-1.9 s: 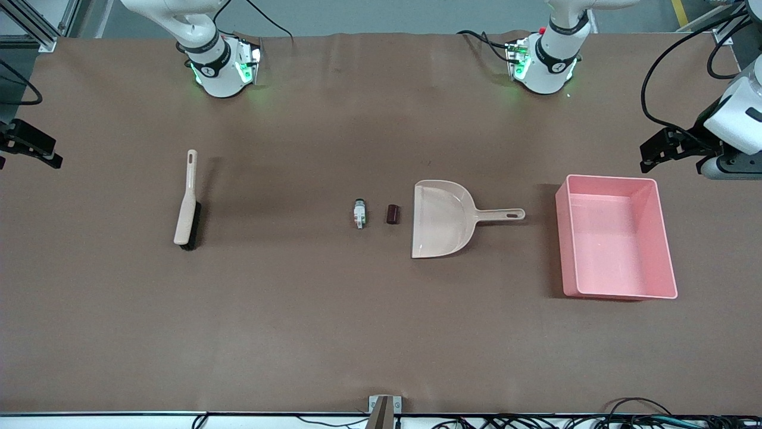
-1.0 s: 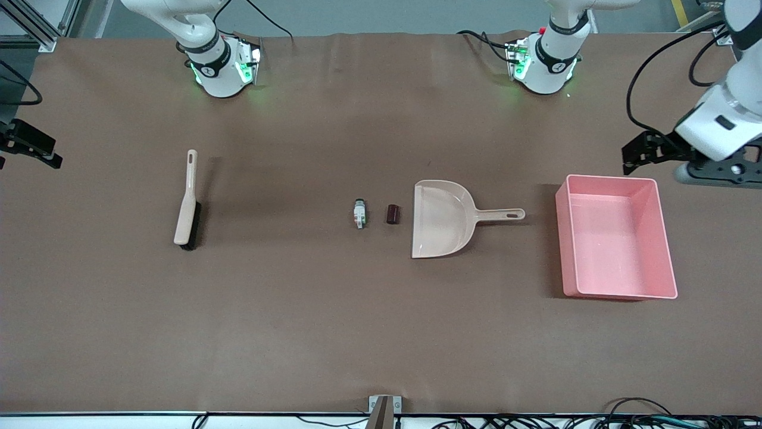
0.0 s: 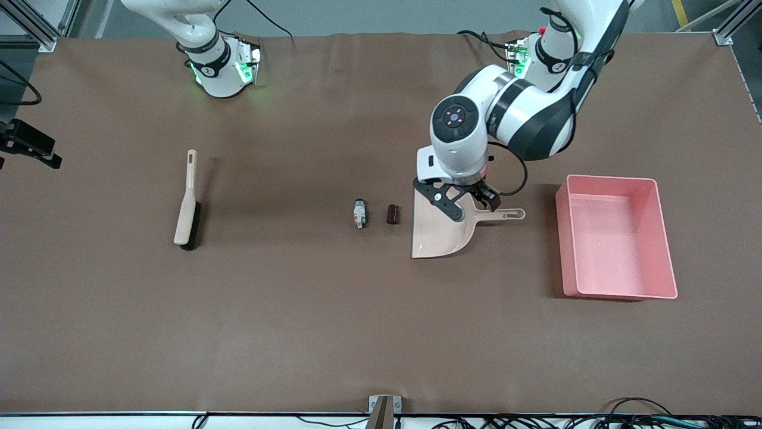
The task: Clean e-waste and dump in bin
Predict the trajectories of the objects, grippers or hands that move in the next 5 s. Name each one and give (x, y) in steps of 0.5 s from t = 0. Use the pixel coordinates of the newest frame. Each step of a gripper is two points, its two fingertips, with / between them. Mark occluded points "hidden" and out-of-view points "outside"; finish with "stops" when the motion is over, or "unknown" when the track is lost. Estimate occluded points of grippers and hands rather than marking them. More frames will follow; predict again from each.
robot's left gripper: (457, 183)/(485, 206) (458, 183)/(477, 208) (470, 185)/(479, 212) (482, 198)/(486, 226) stops
robot's right gripper: (4, 165)/(58, 165) (4, 165)/(58, 165) (4, 165)/(58, 165) (4, 165)/(58, 165) (4, 165)/(58, 165) (22, 166)/(71, 165) (74, 186)/(116, 184) (131, 189)/(166, 189) (157, 190)/(188, 191) (166, 199)/(196, 200) (174, 199)/(202, 199)

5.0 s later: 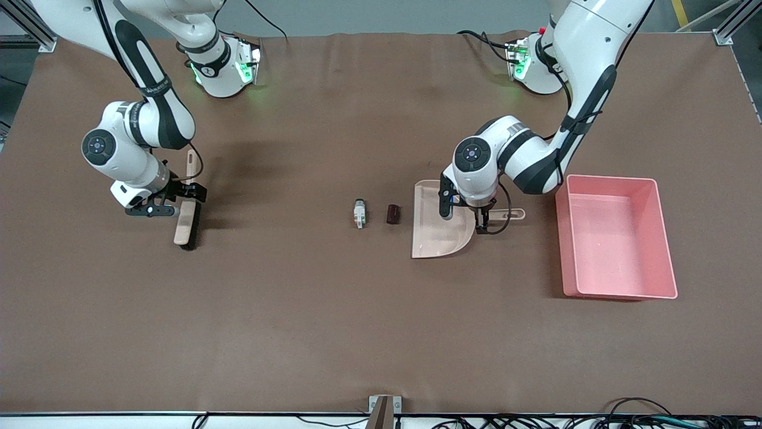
beige hand brush with black bristles: (188, 205) (188, 205) (194, 210) (219, 212) (271, 207) (310, 202) (324, 199) (337, 195) (349, 195) (363, 195) (378, 195)
small grey electronic module: (360, 213) (360, 213) (360, 213) (360, 213) (360, 213) (360, 213) (360, 213) (360, 213) (361, 213) (373, 214) (388, 214)
robot's right gripper: (175, 199)/(202, 199) (183, 200)/(197, 200) (183, 205)/(196, 205) (213, 210)/(225, 209) (266, 204)/(278, 203) (308, 197)/(320, 198) (322, 194)/(335, 195) (333, 191)/(345, 192) (344, 189)/(356, 190) (362, 193)/(375, 194) (373, 189)/(385, 191)

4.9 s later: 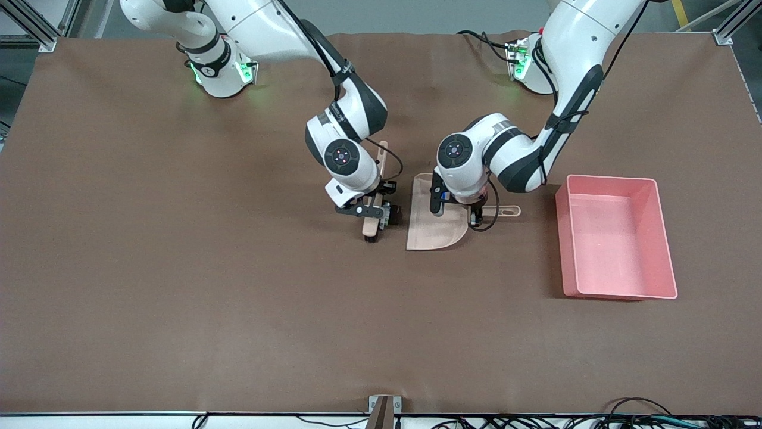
beige hand brush with black bristles: (376, 195) (392, 192) (404, 189) (413, 185) (393, 197) (323, 228) (242, 237) (209, 235) (189, 232) (182, 232) (182, 233)
beige dustpan: (449, 212) (449, 212) (449, 212) (449, 212) (449, 212) (448, 215) (445, 222) (488, 236) (544, 252) (612, 251) (654, 237)
small grey electronic module: (386, 214) (402, 212) (413, 214) (425, 214) (425, 214) (424, 217) (420, 223) (463, 237) (520, 252) (586, 249) (628, 235)
dark cylindrical capacitor: (395, 214) (410, 216) (423, 218) (453, 228) (455, 229) (456, 231) (452, 240) (494, 252) (551, 266) (626, 266) (664, 252)
robot's left gripper: (479, 209)/(479, 219) (479, 209)/(479, 220) (479, 209)/(479, 220) (479, 209)/(479, 220) (479, 209)/(479, 220) (479, 210)/(479, 221) (475, 219)/(475, 230) (500, 231)/(502, 242) (573, 241)/(578, 253) (650, 237)/(655, 250) (695, 225)/(700, 238)
robot's right gripper: (371, 190)/(384, 191) (388, 185)/(400, 186) (401, 181)/(413, 181) (412, 175)/(425, 175) (398, 187)/(411, 187) (319, 225)/(333, 225) (236, 234)/(250, 234) (178, 227)/(190, 226) stops

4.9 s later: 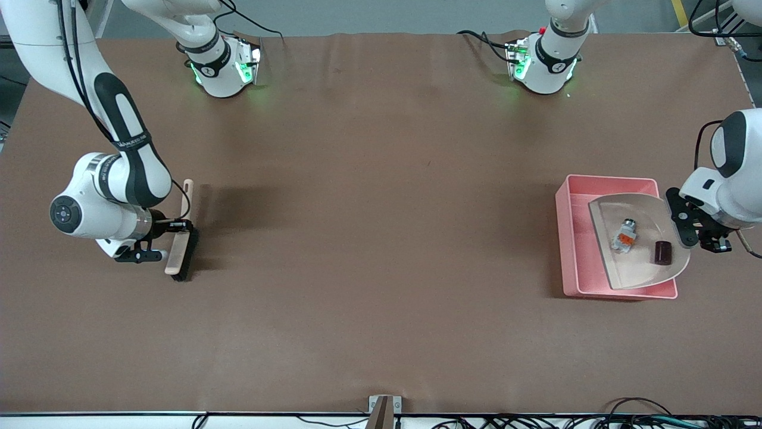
beige dustpan: (651, 237) (675, 233) (683, 235) (690, 237) (636, 246) (574, 256) (513, 253) (462, 246) (450, 240) stops
small grey electronic module: (625, 236) (646, 231) (618, 234) (589, 237) hidden hidden hidden (577, 236) stops
dark cylindrical capacitor: (663, 253) (672, 244) (641, 245) (610, 245) hidden hidden hidden (581, 262) stops
robot's left gripper: (691, 226)/(696, 239) (721, 219)/(726, 231) (731, 220)/(737, 232) (736, 223)/(740, 236) (734, 232)/(739, 246) (629, 247)/(633, 260) (534, 252)/(534, 265) (495, 244)/(495, 255) (480, 236)/(480, 247) (479, 234)/(479, 245) (485, 232)/(485, 243)
robot's right gripper: (178, 229)/(190, 228) (176, 232)/(194, 231) (151, 238)/(181, 235) (106, 221)/(143, 217) (64, 191)/(108, 187) (45, 147)/(91, 148) (39, 138)/(85, 139) (45, 142)/(92, 142) stops

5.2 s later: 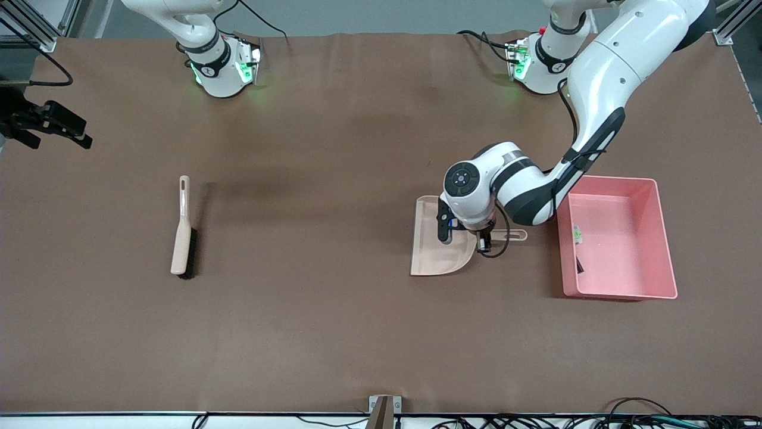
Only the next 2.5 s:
robot's left gripper: (487, 229)/(488, 246) (501, 234)/(512, 266) (559, 253)/(590, 282) (574, 255)/(618, 266) (629, 222)/(679, 221) (657, 172)/(709, 168)

